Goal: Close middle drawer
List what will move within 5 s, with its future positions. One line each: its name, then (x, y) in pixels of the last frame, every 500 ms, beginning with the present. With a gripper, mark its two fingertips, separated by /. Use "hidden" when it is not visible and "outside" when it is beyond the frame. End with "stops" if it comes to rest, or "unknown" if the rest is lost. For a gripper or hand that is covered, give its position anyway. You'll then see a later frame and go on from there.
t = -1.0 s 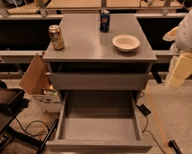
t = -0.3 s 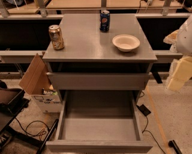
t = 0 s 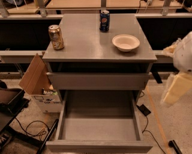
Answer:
grey drawer: (99, 123) (99, 123) (99, 123) (99, 123) (99, 123) (99, 123) (99, 123) (99, 123) (99, 123) (99, 122) (99, 116)
robot gripper: (165, 104)/(163, 53) (157, 128)/(161, 78) (152, 141)/(158, 94) (148, 147)/(154, 107) (144, 153)/(151, 119) (140, 153)/(144, 135) (136, 153)/(137, 151) outside (121, 153)/(122, 153) (119, 153)/(120, 152) (113, 147)/(114, 142)

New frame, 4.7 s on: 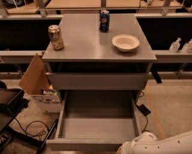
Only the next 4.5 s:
grey drawer: (99, 122) (99, 114) (99, 107) (99, 102) (99, 98) (99, 94) stops
robot gripper: (117, 153)/(118, 150) (110, 144)/(112, 138) (108, 135)/(109, 129) (107, 128)/(109, 122) (109, 122)/(110, 116) (111, 114)/(112, 109) (111, 111)/(113, 106) (113, 114)/(115, 109) (120, 121)/(121, 115) (129, 124)/(131, 118)

